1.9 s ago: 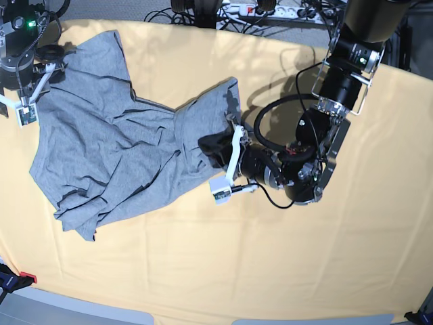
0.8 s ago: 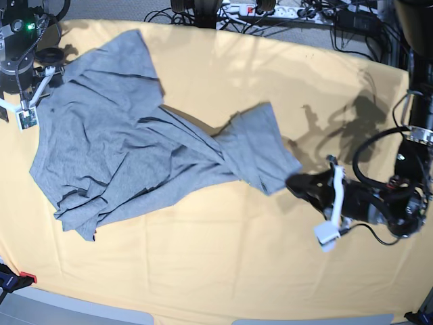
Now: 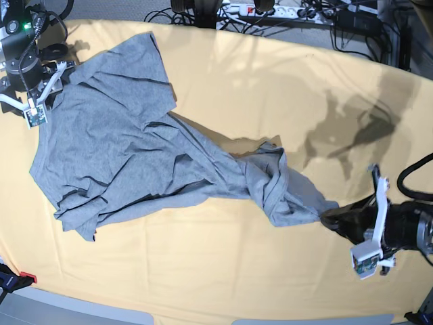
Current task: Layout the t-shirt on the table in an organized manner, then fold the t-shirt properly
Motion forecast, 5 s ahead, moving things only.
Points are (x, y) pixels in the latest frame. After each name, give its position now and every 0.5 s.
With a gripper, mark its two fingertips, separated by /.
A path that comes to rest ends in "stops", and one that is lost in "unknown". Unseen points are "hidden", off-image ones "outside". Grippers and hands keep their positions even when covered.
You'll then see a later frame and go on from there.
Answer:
grey t-shirt: (143, 146) (143, 147) (152, 141) (154, 138) (155, 137) (155, 136) (155, 136) (155, 136) (151, 137) (173, 160) (177, 168)
robot's left gripper: (323, 221)/(323, 221) (320, 149)/(320, 148) (302, 67)/(302, 66) (267, 22)/(267, 21) (253, 75)/(252, 40) (300, 166)/(280, 137) (317, 187)/(296, 182) (263, 181)/(250, 179) (229, 194)/(228, 194) (260, 262)/(259, 261) (282, 276)/(280, 275)

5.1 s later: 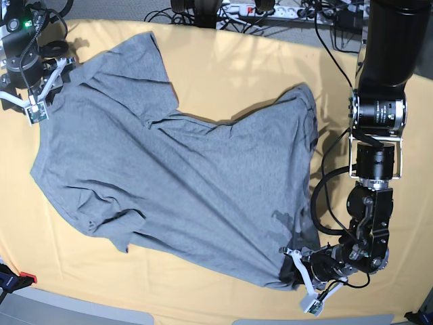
grey t-shirt: (178, 170) (186, 176) (185, 175) (184, 174) (184, 174) (184, 174) (184, 174) (184, 174) (184, 174) (184, 174) (179, 169)
robot's left gripper: (288, 277)/(285, 276) (306, 308)/(291, 303) (306, 297)/(279, 288) (333, 293)/(306, 287) (332, 292)/(306, 286) (332, 291)/(306, 285) (328, 292)/(303, 285) (327, 292)/(302, 285) (334, 291)/(309, 285) (320, 285)/(299, 275) (307, 276)/(295, 266)
robot's right gripper: (52, 105)/(30, 113) (53, 105)/(31, 112) (88, 105)/(61, 109) (111, 108)/(90, 110) (109, 110)/(108, 110) (86, 88)/(85, 88) (46, 81)/(45, 81) (71, 105)/(42, 100) (71, 98)/(48, 88) (83, 100)/(81, 99) (57, 105)/(54, 105)

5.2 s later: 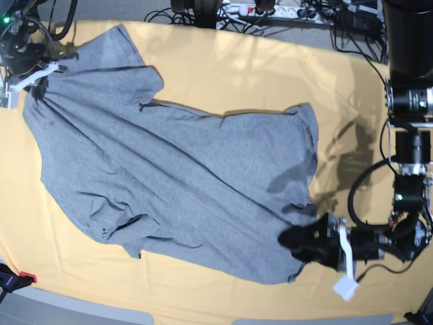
grey t-shirt: (175, 167) (175, 167) (175, 167) (174, 166) (174, 166) (174, 166) (173, 166) (174, 163) (179, 158) (186, 144) (187, 128)
robot's left gripper: (297, 256)/(285, 244) (282, 168)/(273, 131) (369, 165)/(347, 146) (411, 181)/(382, 174) (372, 138)/(348, 129) (340, 127)/(320, 125) (295, 132)/(276, 122) (323, 149)/(322, 148) (356, 154)/(355, 153) (358, 134)/(357, 132) (341, 89)/(340, 87)
robot's right gripper: (44, 101)/(41, 101) (44, 101)/(41, 101) (46, 102)/(43, 102) (40, 103)/(37, 103) (40, 103)/(37, 103) (40, 103)/(37, 103) (40, 103)/(37, 103) (40, 104)/(37, 104) (49, 83)/(46, 84) (54, 63)/(51, 64) (39, 39)/(36, 41)

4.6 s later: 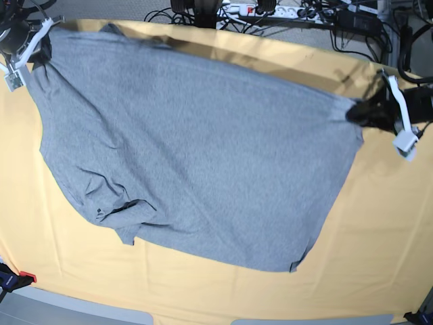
grey t-shirt: (187, 141) (187, 124) (186, 113) (186, 108) (186, 113) stops
robot's left gripper: (354, 124)/(353, 122) (337, 82)/(336, 80) (329, 50)/(329, 48) (329, 41)/(329, 39) (336, 48)/(323, 14) (374, 157)/(348, 129) (381, 200)/(364, 199) (340, 234)/(322, 238) (309, 213)/(292, 217) (282, 213)/(282, 213) (304, 201)/(303, 201)
robot's right gripper: (51, 58)/(48, 60) (39, 34)/(37, 35) (36, 22)/(33, 24) (36, 25)/(33, 27) (36, 38)/(14, 52) (38, 63)/(16, 76) (38, 66)/(15, 79) (38, 67)/(15, 79) (38, 68)/(15, 79) (39, 94)/(16, 107) (37, 142)/(11, 156)

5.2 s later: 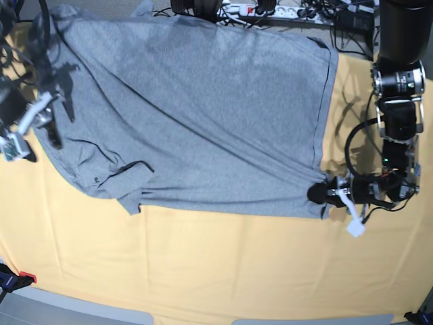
robot's left gripper: (312, 196)/(311, 196) (327, 189)/(326, 189) (325, 192)/(325, 192) (324, 195)/(323, 196) (324, 195)/(323, 196) (323, 199)/(322, 199) (321, 202)/(321, 202) (328, 206)/(321, 207) (329, 206)/(322, 207) (333, 207)/(326, 209) (330, 211)/(330, 211)
robot's right gripper: (61, 149)/(38, 162) (100, 184)/(83, 194) (110, 196)/(94, 200) (117, 190)/(104, 195) (97, 217)/(95, 217) (57, 214)/(56, 214) (65, 201)/(63, 202) (66, 197)/(47, 199) (72, 167)/(56, 170) (68, 167)/(54, 168) (66, 170)/(65, 170)

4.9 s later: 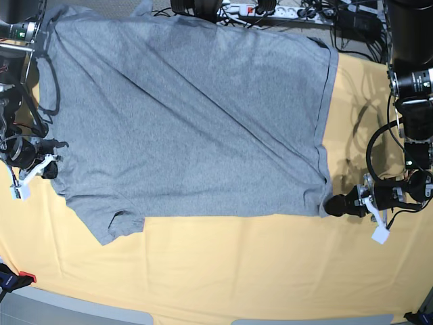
grey t-shirt: (188, 118) (181, 119) (179, 119) (179, 119) (181, 121) (185, 125) stops
robot's left gripper: (331, 208)/(327, 209) (338, 242)/(338, 242) (339, 238)/(339, 238) (334, 203)/(318, 206) (284, 202)/(282, 202) (308, 250)/(307, 250) (302, 257)/(301, 257) (311, 242)/(291, 241) (327, 231)/(320, 232) (318, 191)/(309, 184) (326, 171)/(316, 156)
robot's right gripper: (67, 168)/(61, 169) (45, 182)/(44, 182) (37, 193)/(36, 192) (40, 186)/(38, 186) (40, 187)/(39, 187) (38, 200)/(37, 200) (34, 212)/(32, 211) (36, 211)/(21, 209) (35, 194)/(21, 195) (21, 135)/(11, 134) (40, 91)/(27, 94)

